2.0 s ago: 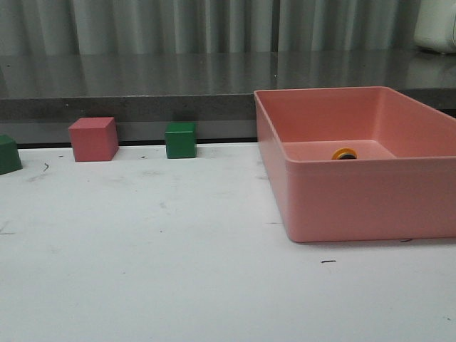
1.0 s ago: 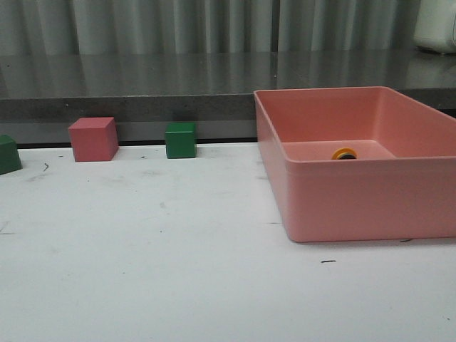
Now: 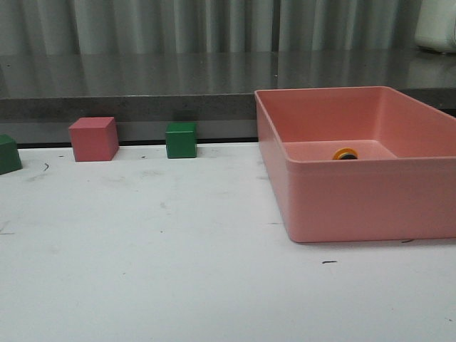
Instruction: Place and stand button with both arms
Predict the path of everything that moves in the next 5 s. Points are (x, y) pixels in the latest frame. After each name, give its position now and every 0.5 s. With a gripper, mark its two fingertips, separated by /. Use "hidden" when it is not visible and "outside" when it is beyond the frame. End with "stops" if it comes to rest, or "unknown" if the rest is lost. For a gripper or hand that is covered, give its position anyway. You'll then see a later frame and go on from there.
yellow-capped push button: (352, 173) (352, 173) (352, 173) (352, 173) (352, 173) (353, 173) (354, 173) (359, 142) (316, 33) (152, 90) (146, 132)
robot's right gripper: outside outside outside (431, 25)/outside (329, 95)/(382, 100) (335, 150)/(386, 151) (335, 179)/(369, 182) (340, 153)/(369, 155) (290, 44)/(320, 48) (130, 99)/(165, 102) (123, 199)/(156, 200)

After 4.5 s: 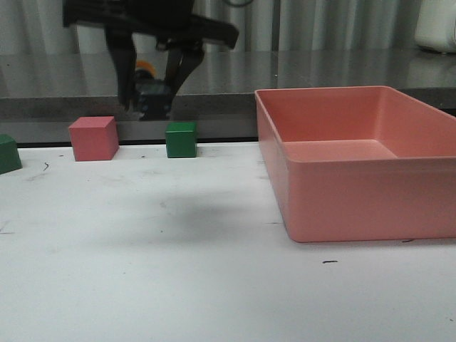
yellow-capped push button: (150, 91) (146, 133) (142, 174) (140, 207) stops
robot's right gripper: (129, 102)/(164, 104) (123, 199)/(156, 200) (121, 212)/(154, 214) (117, 197)/(156, 198) (142, 118)/(142, 118) (274, 10)/(274, 10) outside outside outside outside outside

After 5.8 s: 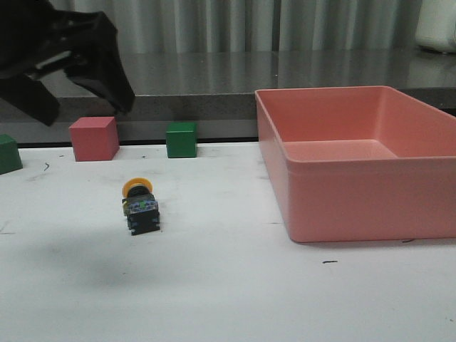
yellow-capped push button: (140, 207) (140, 207) (140, 207) (139, 206) (123, 194) (123, 153) (121, 129) (112, 145) (97, 188) (88, 200) (83, 203)
robot's left gripper: (65, 121)/(121, 112) (112, 186)/(167, 175) (115, 221)/(168, 215) (125, 224)/(158, 220) (110, 209)/(140, 210) (105, 164)/(134, 165) (133, 145)/(157, 152) (110, 170)/(133, 175) (95, 209)/(118, 219) (85, 216)/(108, 229) (81, 214)/(111, 231)

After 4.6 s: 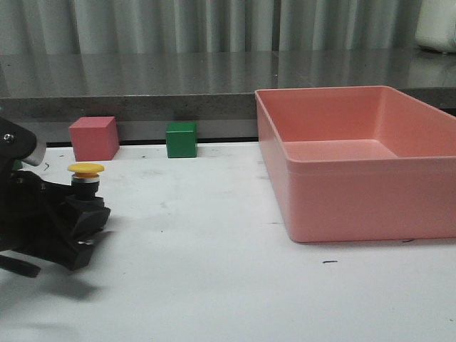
yellow-capped push button: (87, 200) (82, 203) (78, 207) stops
robot's left gripper: (84, 216)/(108, 229) (80, 213)/(112, 232) (59, 184)/(96, 204) (24, 103)/(67, 109) outside outside outside outside outside outside outside

